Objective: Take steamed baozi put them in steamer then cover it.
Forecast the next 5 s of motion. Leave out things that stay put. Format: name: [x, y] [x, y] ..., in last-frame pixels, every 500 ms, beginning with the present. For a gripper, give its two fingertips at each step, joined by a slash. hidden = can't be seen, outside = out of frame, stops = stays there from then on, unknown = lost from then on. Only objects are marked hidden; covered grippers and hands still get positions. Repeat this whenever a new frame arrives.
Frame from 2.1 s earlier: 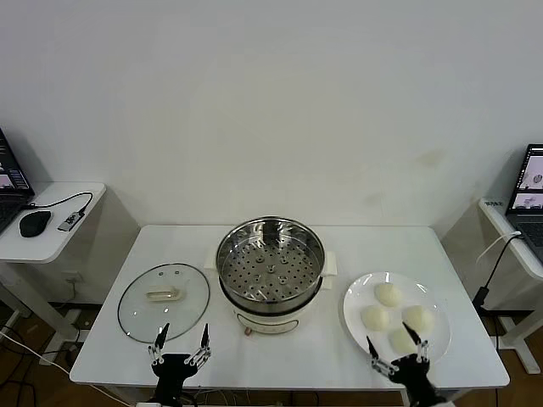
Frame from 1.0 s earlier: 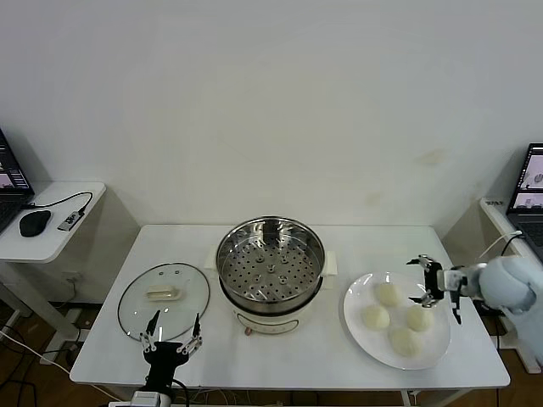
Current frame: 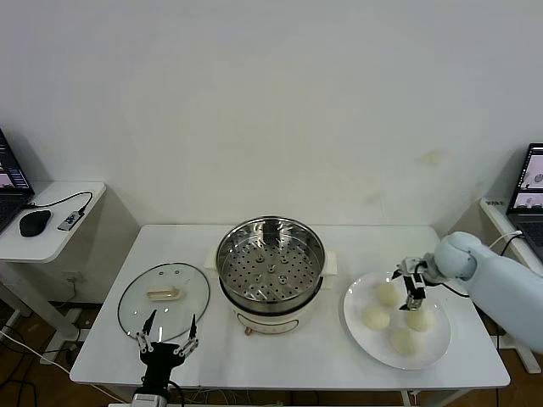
white baozi: [388, 294] [388, 294] [388, 294] [388, 287] [384, 257] [339, 215] [282, 223] [271, 237] [270, 240] [269, 242] [268, 244]
robot's left gripper: [157, 313]/[195, 318] [158, 313]/[196, 318] [158, 312]/[196, 317] [158, 312]/[196, 318] [155, 317]/[193, 319] [149, 316]/[186, 317] [144, 314]/[182, 313] [144, 312]/[182, 312] [144, 312]/[182, 312] [142, 309]/[180, 309] [146, 311]/[184, 313]
robot's right gripper: [395, 284]/[400, 313] [390, 283]/[396, 310] [390, 287]/[394, 308] [394, 283]/[398, 300] [383, 237]/[387, 256] [320, 206]/[327, 224] [273, 223]/[288, 236] [264, 237]/[281, 245] [258, 238]/[284, 247] [284, 212]/[309, 233] [359, 238]/[376, 269]

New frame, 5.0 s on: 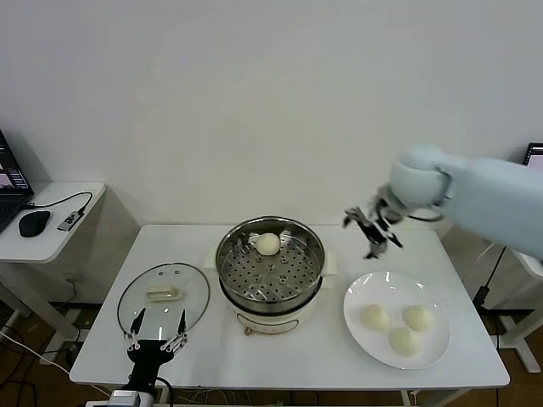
white baozi: [375, 317] [375, 317] [375, 317] [375, 313] [375, 294] [375, 275] [339, 253] [283, 238] [252, 258] [244, 266] [243, 266]
robot's right gripper: [359, 238]/[376, 269] [385, 279]/[398, 311] [385, 299]/[396, 330] [377, 305]/[386, 335] [377, 310]/[383, 331] [381, 278]/[386, 298] [344, 227]/[348, 249] [281, 234]/[283, 255] [253, 255]/[254, 275] [248, 253]/[248, 280] [282, 235]/[288, 266]

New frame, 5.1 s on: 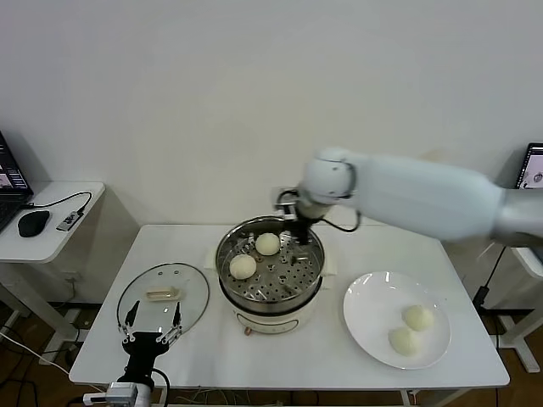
white baozi: [405, 341] [405, 341] [405, 341] [405, 341] [405, 338] [400, 319] [383, 284] [329, 231] [281, 257] [274, 275] [275, 282]
robot's left gripper: [140, 303]/[179, 305] [142, 306]/[181, 308] [141, 309]/[180, 311] [137, 310]/[176, 312] [137, 310]/[176, 312] [137, 309]/[177, 311] [137, 307]/[177, 309] [134, 307]/[174, 308] [127, 306]/[168, 306] stops
robot's right gripper: [297, 235]/[304, 266] [373, 263]/[387, 296] [405, 303]/[421, 336] [404, 322]/[419, 355] [402, 330]/[413, 357] [399, 323]/[407, 344] [386, 268]/[392, 288] [322, 225]/[331, 245] [273, 256]/[290, 272] [267, 273]/[287, 283] [265, 281]/[290, 290]

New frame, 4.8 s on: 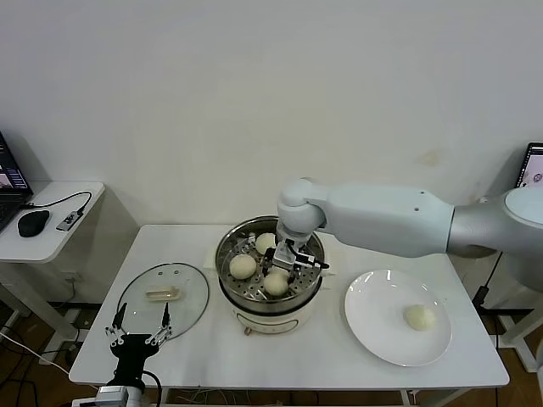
white baozi: [420, 317] [420, 317] [420, 317] [420, 317] [420, 317] [420, 317] [418, 310] [416, 300] [414, 291] [356, 240] [299, 237]
robot's left gripper: [127, 305]/[168, 305] [126, 305]/[167, 305] [130, 302]/[170, 303] [135, 301]/[175, 303] [134, 304]/[174, 306] [132, 304]/[172, 307] [130, 305]/[171, 307] [129, 305]/[170, 307] [133, 302]/[173, 304] stops
robot's right gripper: [268, 280]/[289, 288] [263, 270]/[294, 283] [303, 233]/[322, 262] [380, 253]/[391, 285] [420, 288]/[428, 320] [431, 302]/[438, 333] [424, 305]/[430, 334] [423, 309]/[427, 331] [417, 282]/[420, 303] [356, 228]/[358, 251] [301, 230]/[302, 252]

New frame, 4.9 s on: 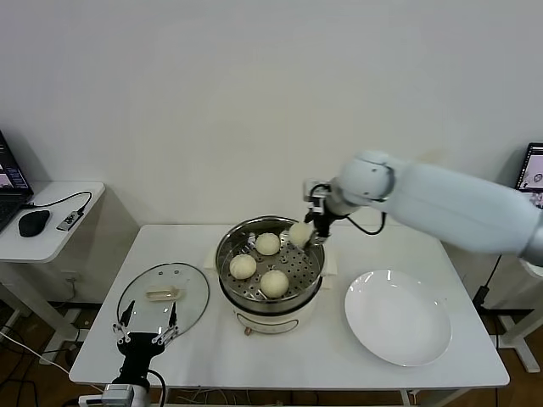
white baozi: [301, 234] [290, 249] [291, 257] stops
robot's left gripper: [135, 303]/[175, 305] [136, 302]/[176, 304] [136, 302]/[176, 304] [135, 302]/[175, 303] [137, 303]/[176, 305] [134, 307]/[173, 310] [123, 302]/[148, 320] [142, 287]/[149, 308] [150, 274]/[154, 295] [159, 266]/[161, 286] [158, 262]/[161, 283]
robot's right gripper: [308, 227]/[308, 249] [297, 242]/[298, 263] [298, 244]/[298, 271] [301, 229]/[299, 261] [307, 216]/[293, 247] [357, 208]/[327, 227] [465, 254]/[425, 256] [531, 296]/[483, 288] outside/[503, 305] outside/[505, 311] outside/[496, 315]

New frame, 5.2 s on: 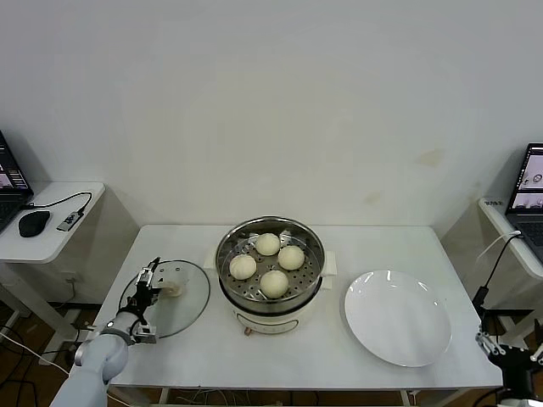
glass lid with cream handle: [165, 299] [163, 300] [160, 300] [146, 285] [132, 270] [183, 258] [242, 253] [268, 258] stops
robot's left gripper: [160, 260]/[163, 280] [161, 264]/[163, 279] [159, 274]/[159, 276] [143, 267]/[144, 268] [123, 243]/[125, 245] [175, 224]/[176, 227] [237, 220]/[238, 222] [267, 225]/[267, 228] [270, 227]/[270, 229] [271, 228]/[271, 231] [267, 222]/[268, 233]
robot's right gripper: [541, 326]/[493, 316] [538, 327]/[489, 317] [536, 325]/[487, 317] [529, 318]/[481, 312] [507, 314]/[461, 310] [480, 315]/[437, 311] [467, 315]/[426, 312] [462, 316]/[422, 314] [461, 318]/[420, 316] [458, 319]/[418, 317] [455, 318]/[415, 317]

